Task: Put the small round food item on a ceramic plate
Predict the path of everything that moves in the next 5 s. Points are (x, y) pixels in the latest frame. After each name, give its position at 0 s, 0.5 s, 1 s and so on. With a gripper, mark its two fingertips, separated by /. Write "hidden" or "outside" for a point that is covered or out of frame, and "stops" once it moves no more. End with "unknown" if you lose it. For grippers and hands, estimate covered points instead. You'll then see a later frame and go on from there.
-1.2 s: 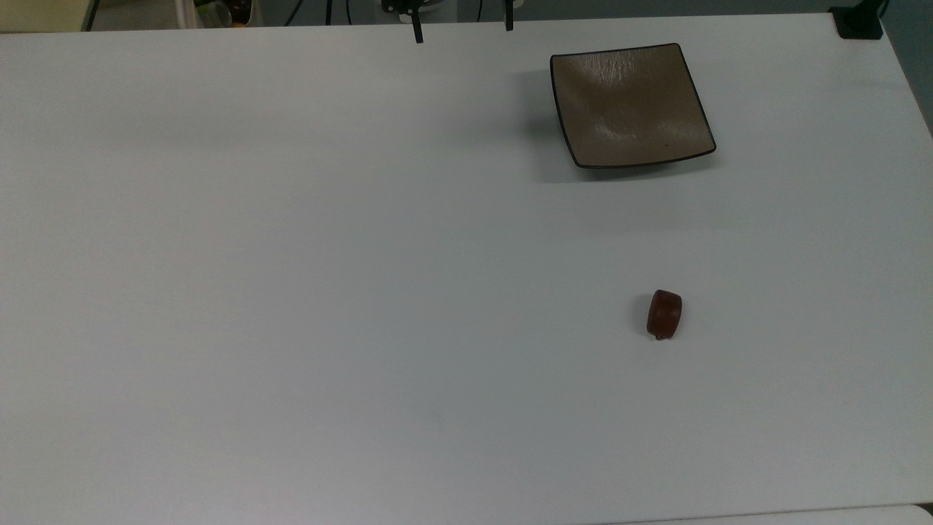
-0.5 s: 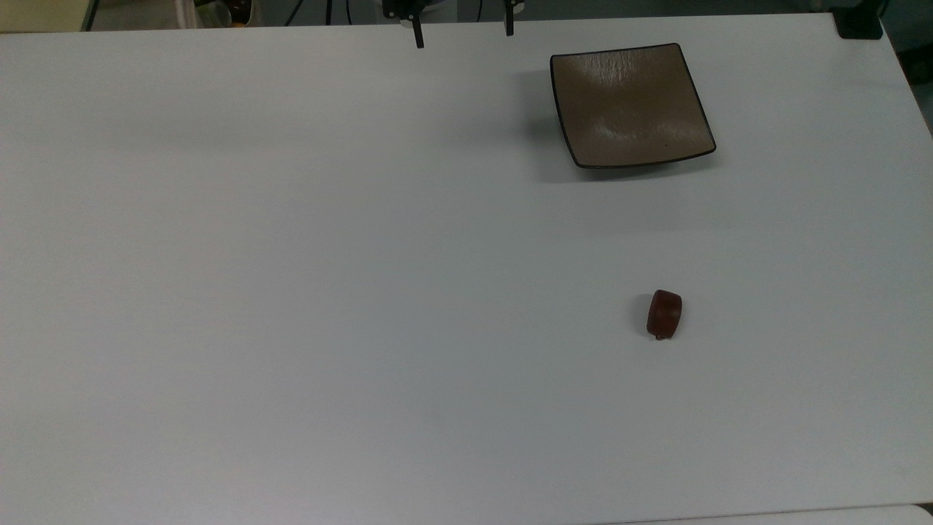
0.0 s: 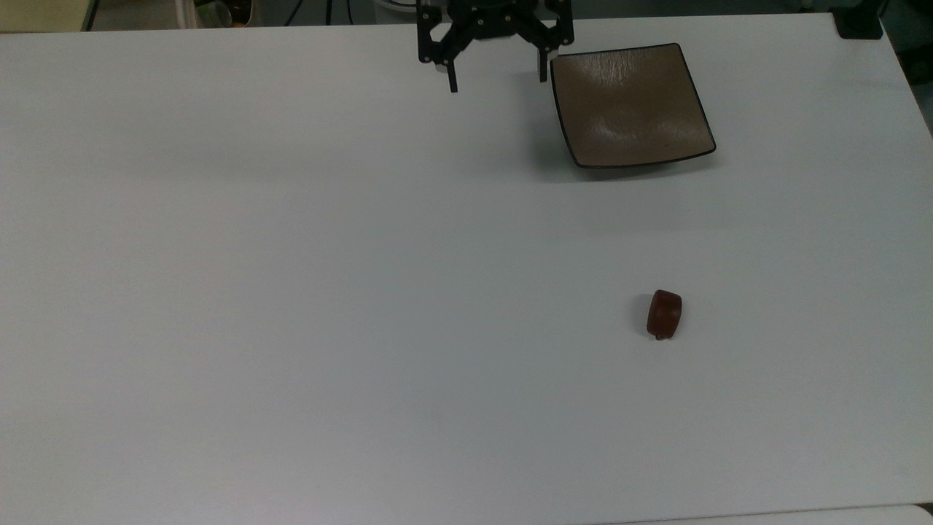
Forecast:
black two-finger robot gripper: (453, 90)/(542, 80) (499, 138)/(591, 137) (562, 204)/(653, 211) (607, 266)/(693, 275) (620, 301)/(699, 309) (623, 311)/(700, 320) (621, 317)/(695, 325) (622, 318)/(693, 327) (632, 321)/(688, 328) (644, 324)/(679, 329) (649, 317)/(685, 322)

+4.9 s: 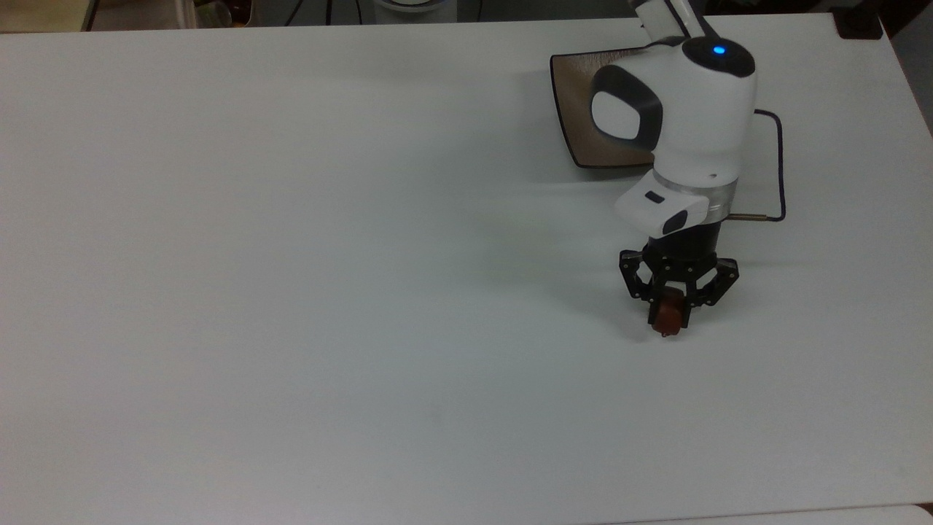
small dark red round food item: (669, 312) (666, 277) (642, 174) (619, 104) (614, 72) (624, 56) (631, 87) (626, 98) stops
black two-finger robot gripper: (650, 322)/(685, 327) (644, 287)/(682, 293) (618, 187)/(658, 192) (598, 118)/(636, 118) (597, 86)/(632, 81) (609, 69)/(641, 61) (615, 100)/(646, 93) (612, 108)/(644, 102) (604, 110)/(655, 101) (583, 97)/(655, 88) (496, 45)/(582, 43)

